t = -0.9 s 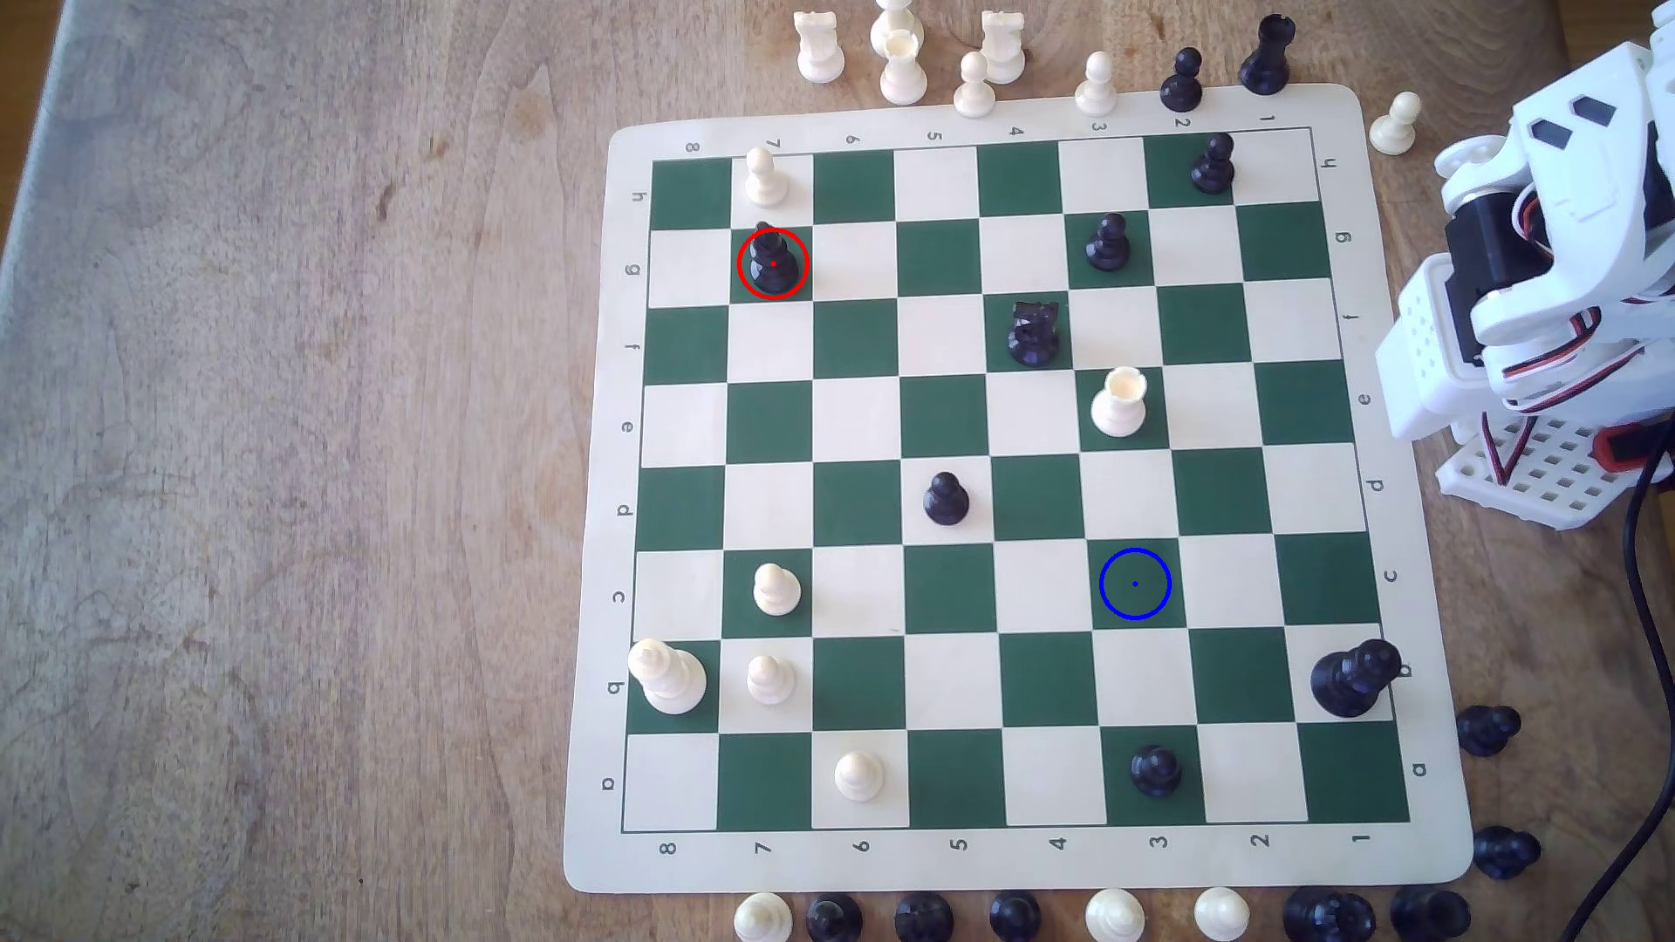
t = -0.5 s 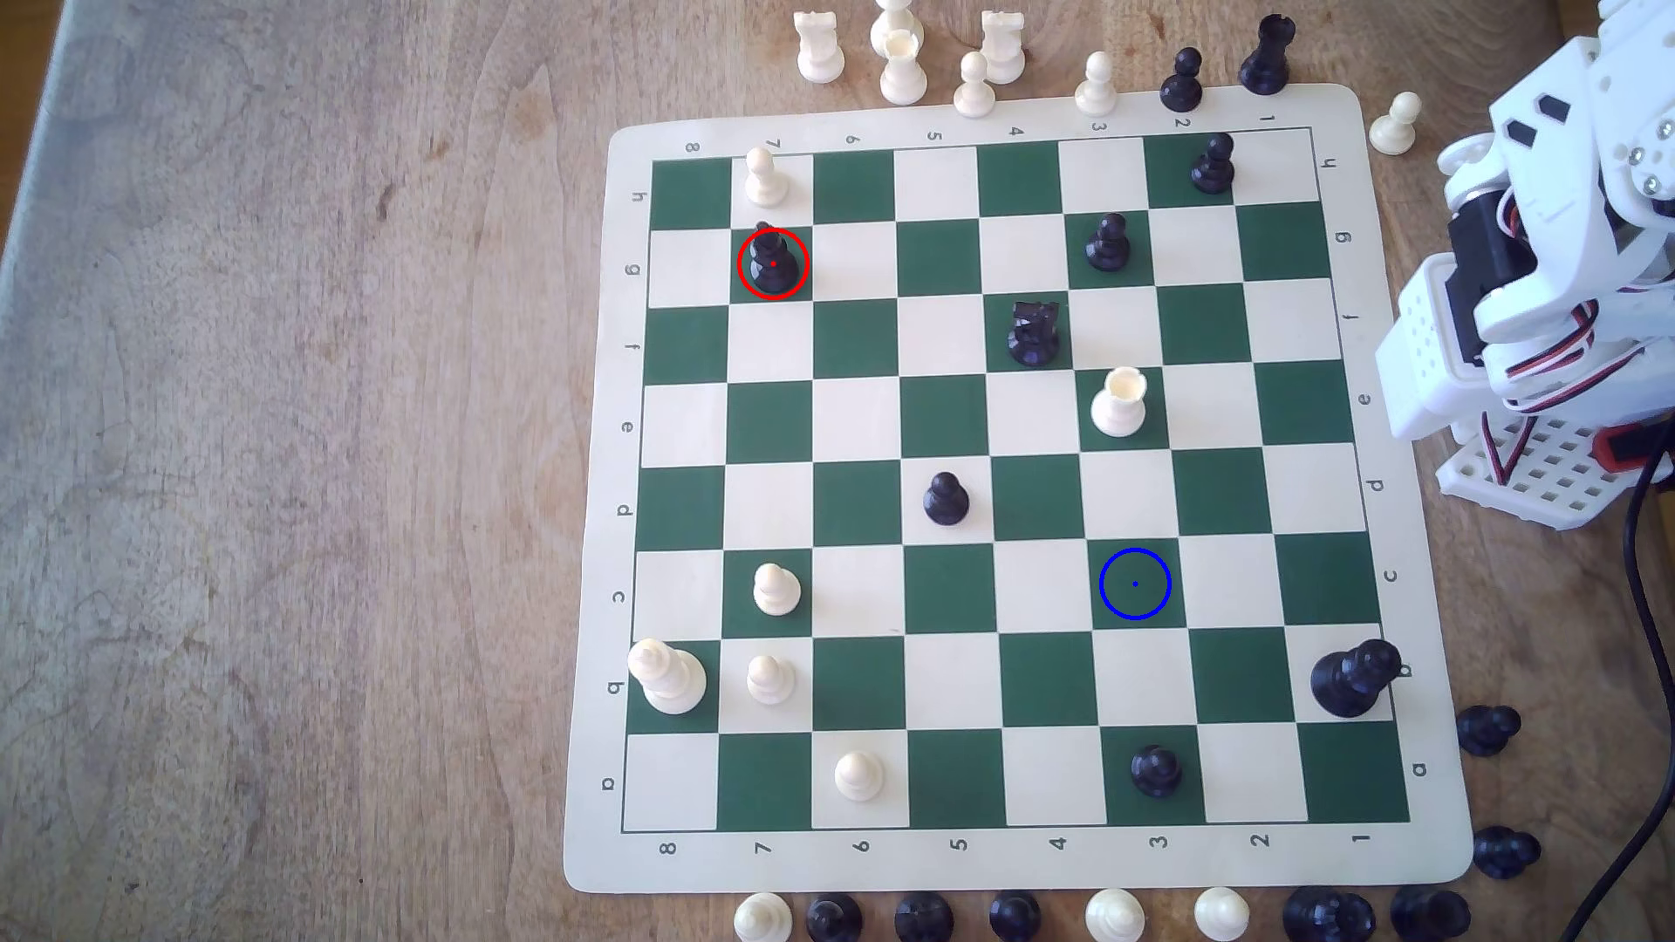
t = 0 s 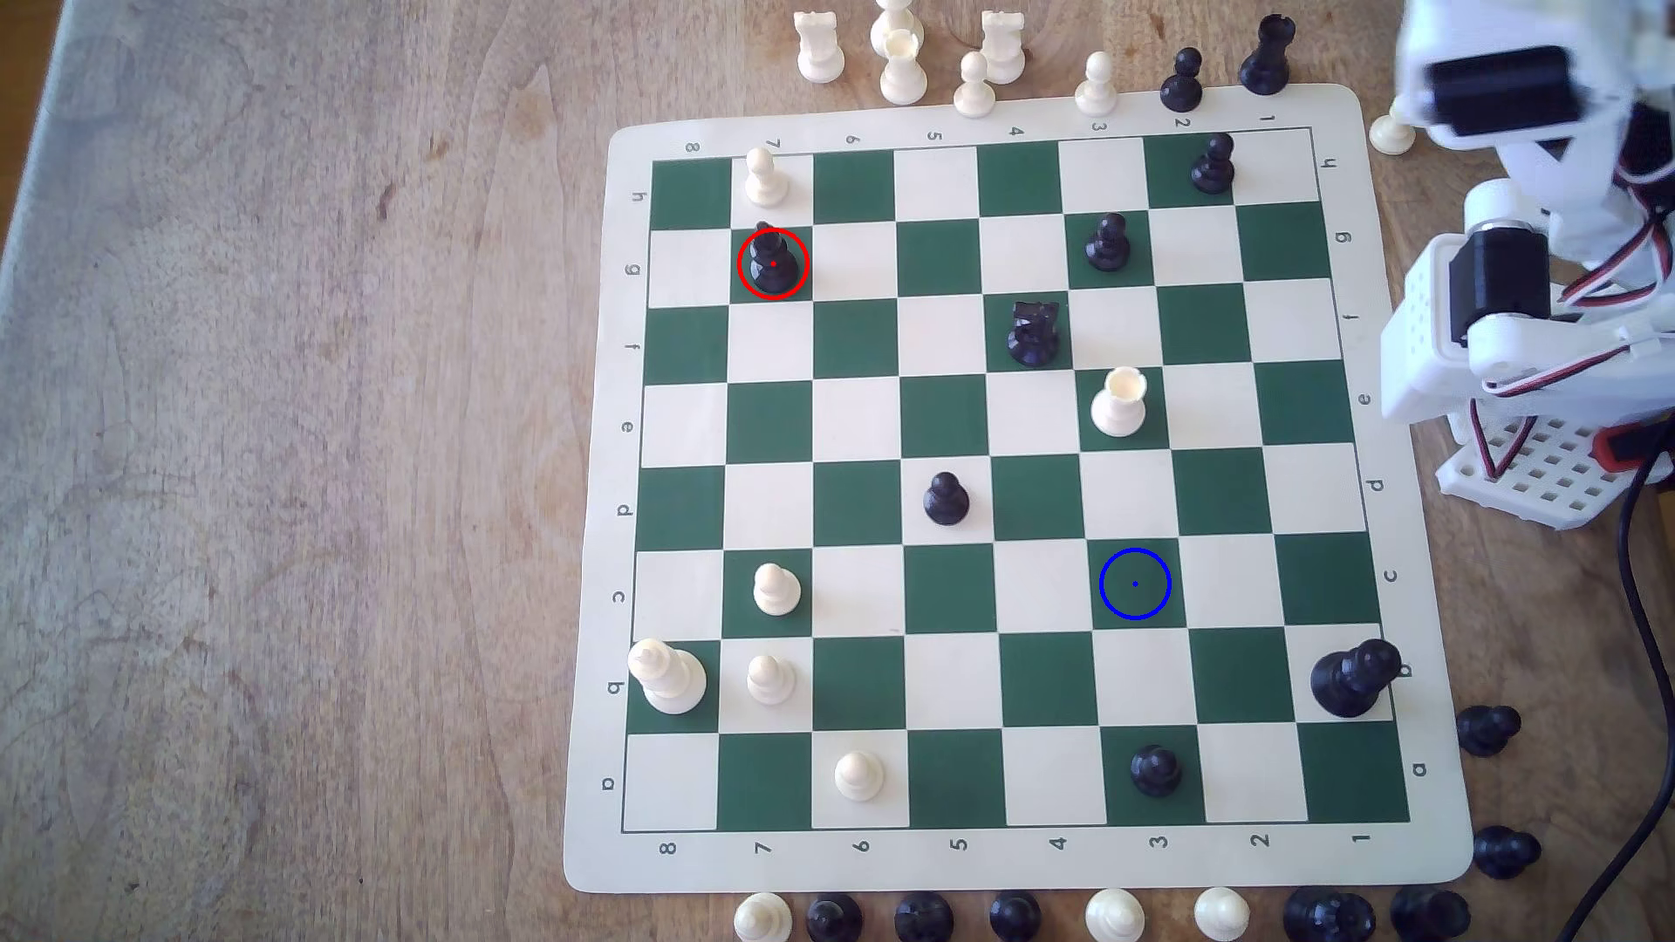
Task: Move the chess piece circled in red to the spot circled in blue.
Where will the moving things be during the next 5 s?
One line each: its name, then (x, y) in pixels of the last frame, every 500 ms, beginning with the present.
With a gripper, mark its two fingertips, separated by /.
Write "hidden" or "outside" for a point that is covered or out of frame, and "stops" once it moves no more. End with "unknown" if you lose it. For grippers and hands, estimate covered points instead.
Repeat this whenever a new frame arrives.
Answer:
black chess piece: (769, 259) (769, 259) (769, 259) (769, 259) (769, 259) (769, 259) (769, 259) (757, 252) (742, 244) (834, 322) (1035, 471)
gripper: outside outside (810, 148)/(813, 135) (793, 211)/(802, 188) (777, 239)/(792, 208) (761, 252)/(776, 222) (761, 260)/(775, 231) (757, 258)/(765, 242) (749, 268)/(756, 254) (787, 274)/(792, 256) (1055, 496)/(1050, 476)

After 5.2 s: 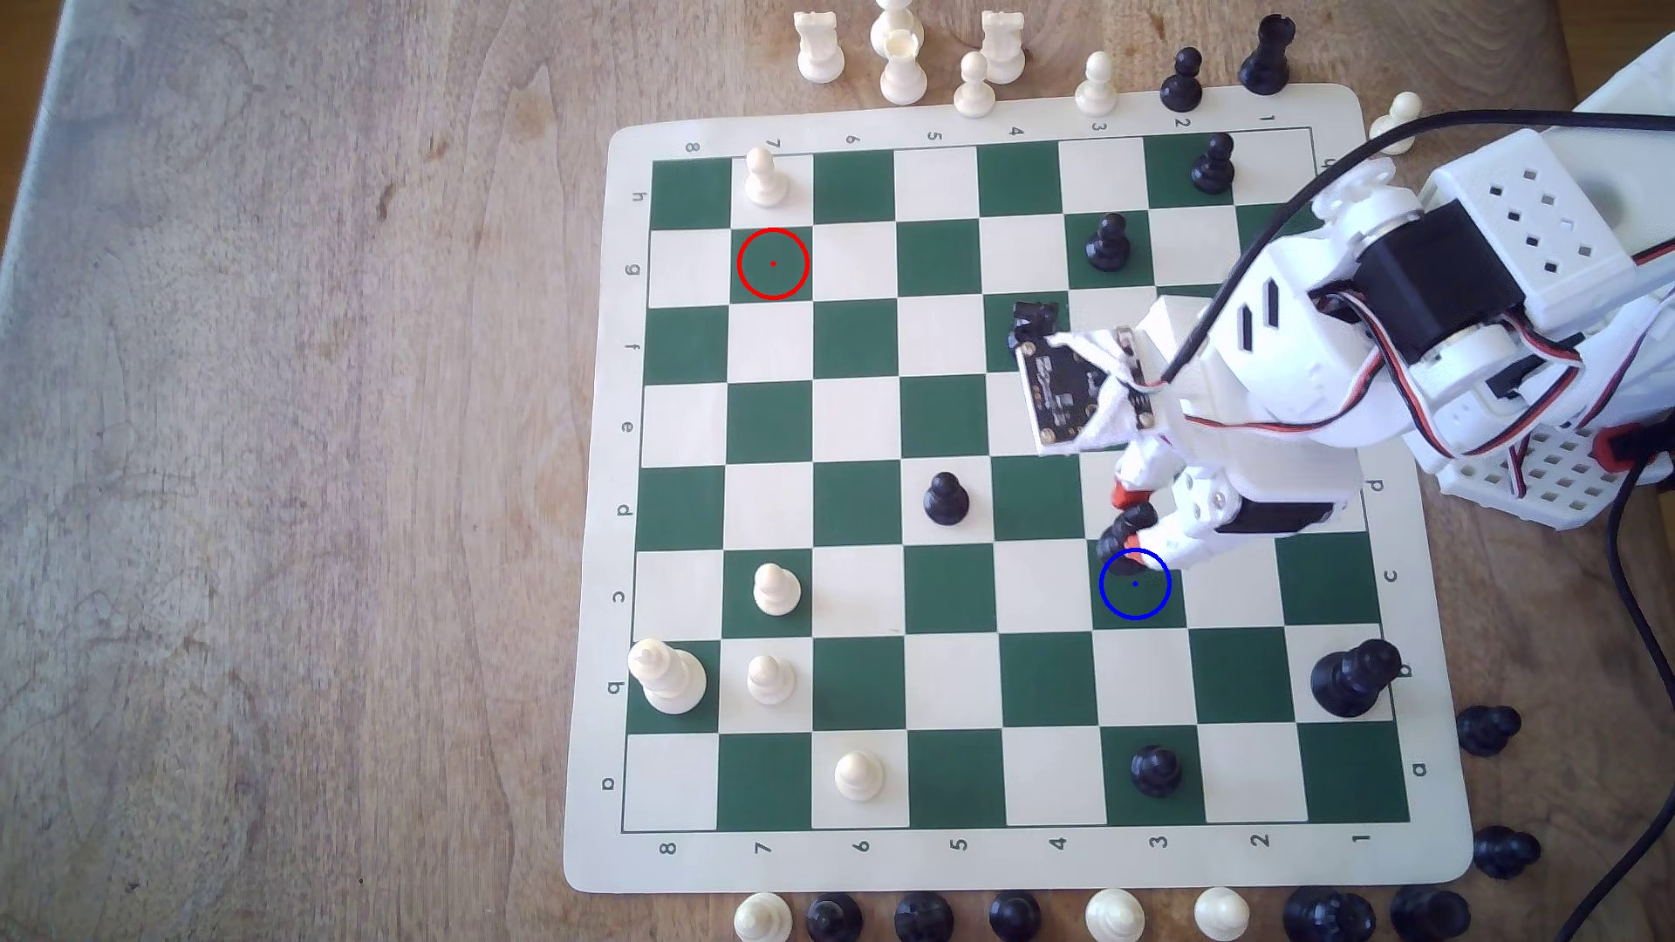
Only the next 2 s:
black chess piece: (1125, 534) (1130, 559) (1133, 578) stops
gripper: (1135, 556)/(1126, 536) (1141, 594)/(1131, 576) (1139, 600)/(1129, 582) (1144, 593)/(1135, 576) (1144, 591)/(1120, 548)

